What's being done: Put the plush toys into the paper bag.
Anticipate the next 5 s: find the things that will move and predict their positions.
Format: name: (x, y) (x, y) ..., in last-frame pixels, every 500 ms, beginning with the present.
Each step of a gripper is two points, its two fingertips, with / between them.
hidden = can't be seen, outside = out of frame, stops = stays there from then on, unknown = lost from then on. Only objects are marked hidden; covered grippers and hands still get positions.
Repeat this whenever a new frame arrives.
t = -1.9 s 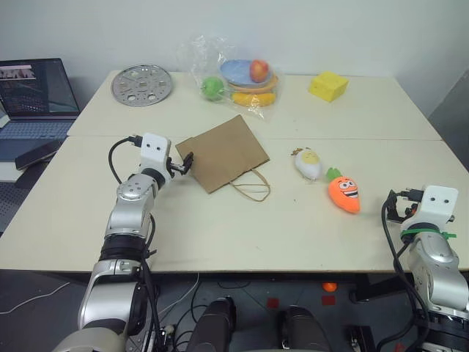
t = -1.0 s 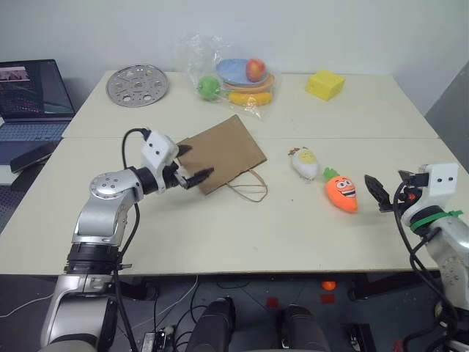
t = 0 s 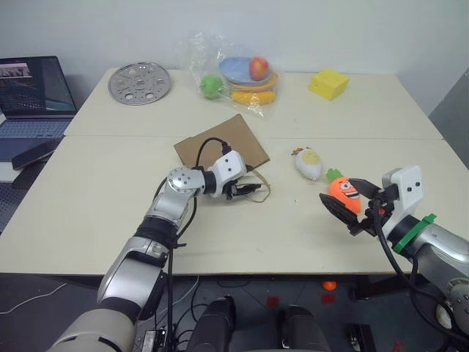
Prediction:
brown paper bag: (224, 154) (223, 152) (227, 158) (225, 170) (218, 165) (199, 105) (202, 142) (209, 161) (209, 166) (209, 165) (211, 163)
orange carrot plush toy: (343, 192) (343, 192) (343, 192) (339, 190) (336, 189) (336, 189) (336, 189) (333, 189) stops
white and yellow egg plush toy: (308, 164) (308, 164) (308, 164) (304, 163) (301, 162) (301, 162) (301, 162) (298, 162) stops
left gripper: (254, 168)/(262, 186) (259, 161)/(260, 164) (255, 143)/(256, 147) (255, 142)/(255, 145) (239, 115)/(240, 118) (196, 32)/(200, 36) (217, 79)/(220, 84) (241, 123)/(243, 128) (247, 133)/(248, 137) (225, 99)/(227, 103) (220, 98)/(223, 102)
right gripper: (320, 194)/(349, 179) (314, 191)/(343, 176) (258, 172)/(264, 166) (247, 183)/(252, 178) (245, 188)/(249, 184) (257, 183)/(262, 179) (275, 175)/(279, 172) (268, 177)/(272, 173) (241, 175)/(244, 171) (230, 183)/(235, 180) (235, 182)/(240, 178)

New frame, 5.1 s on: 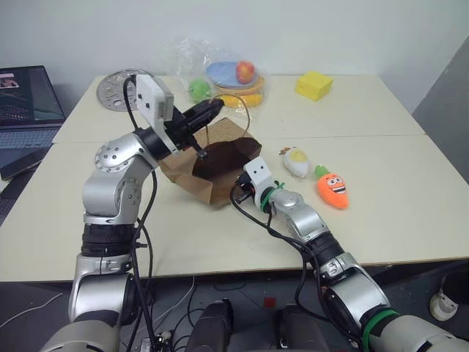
brown paper bag: (211, 162) (213, 157) (217, 153) (218, 153) (218, 153) (218, 153) (218, 153) (219, 153) (220, 154) (220, 158) (220, 159)
orange carrot plush toy: (332, 188) (332, 188) (335, 191) (335, 191) (335, 191) (337, 190) (342, 172) (273, 165) (234, 164) (218, 163) (218, 166)
left gripper: (221, 100)/(224, 103) (232, 108)/(234, 112) (235, 118)/(237, 122) (236, 121)/(237, 125) (236, 124)/(238, 128) (234, 126)/(237, 130) (235, 125)/(237, 128) (243, 125)/(245, 128) (247, 125)/(248, 129) (250, 128)/(251, 132) (248, 129)/(250, 133)
right gripper: (237, 181)/(241, 177) (245, 161)/(250, 158) (353, 144)/(383, 141) (344, 175)/(373, 171) (333, 200)/(361, 197) (338, 204)/(354, 199) (350, 189)/(359, 183) (284, 179)/(291, 172) (245, 175)/(252, 169) (222, 167)/(230, 160) (230, 166)/(259, 153)

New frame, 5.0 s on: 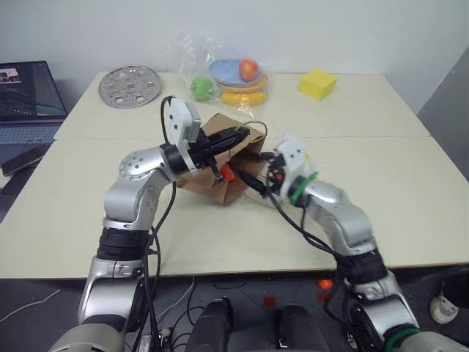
brown paper bag: (220, 159) (218, 158) (216, 158) (215, 158) (215, 158) (213, 157) (211, 157) (213, 158) (210, 161) (213, 160) (215, 153)
orange carrot plush toy: (218, 166) (215, 165) (213, 164) (212, 164) (212, 164) (212, 164) (211, 165) (210, 166) (207, 168) (211, 167) (215, 158)
white and yellow egg plush toy: (298, 162) hidden (298, 162) (298, 160) (278, 159) (240, 157) (229, 153) (231, 160) (229, 162) (233, 161) (237, 144)
left gripper: (248, 129)/(250, 133) (242, 128)/(244, 132) (239, 128)/(241, 131) (237, 126)/(239, 130) (239, 123)/(240, 127) (242, 124)/(243, 128) (244, 129)/(246, 133) (246, 129)/(248, 133) (245, 133)/(247, 136) (245, 133)/(247, 136) (244, 106)/(245, 110)
right gripper: (230, 166)/(259, 153) (270, 171)/(292, 156) (290, 169)/(309, 159) (303, 167)/(313, 162) (286, 167)/(293, 162) (247, 162)/(254, 156) (233, 157)/(243, 146) (232, 164)/(251, 145) (250, 207)/(269, 183) (251, 204)/(261, 192) (262, 172)/(267, 168)

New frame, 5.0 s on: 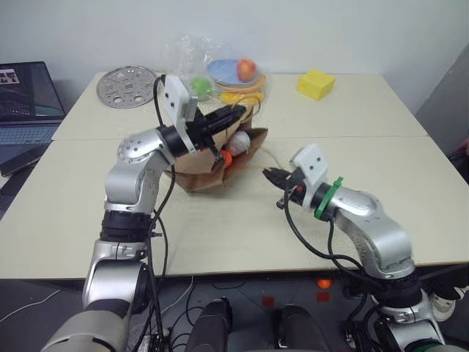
brown paper bag: (215, 153) (236, 156) (243, 159) (246, 160) (247, 159) (246, 160) (251, 159) (266, 161) (282, 166) (284, 169) (277, 165)
orange carrot plush toy: (215, 158) (227, 175) (233, 175) (236, 175) (237, 175) (237, 175) (240, 174) (253, 174) (265, 179) (267, 181) (262, 177)
white and yellow egg plush toy: (237, 144) (246, 148) hidden hidden hidden hidden hidden hidden hidden hidden hidden
left gripper: (244, 106)/(245, 110) (270, 81)/(273, 85) (254, 87)/(256, 90) (225, 120)/(234, 129) (191, 135)/(216, 158) (210, 149)/(237, 171) (215, 168)/(232, 178) (235, 161)/(238, 165) (248, 153)/(250, 157) (245, 161)/(247, 165) (237, 156)/(241, 166)
right gripper: (262, 172)/(267, 168) (273, 120)/(278, 116) (261, 133)/(265, 128) (250, 144)/(261, 126) (257, 150)/(277, 109) (279, 176)/(299, 144) (279, 175)/(300, 143) (309, 177)/(330, 146) (346, 182)/(370, 152) (339, 194)/(363, 166) (328, 186)/(350, 158)

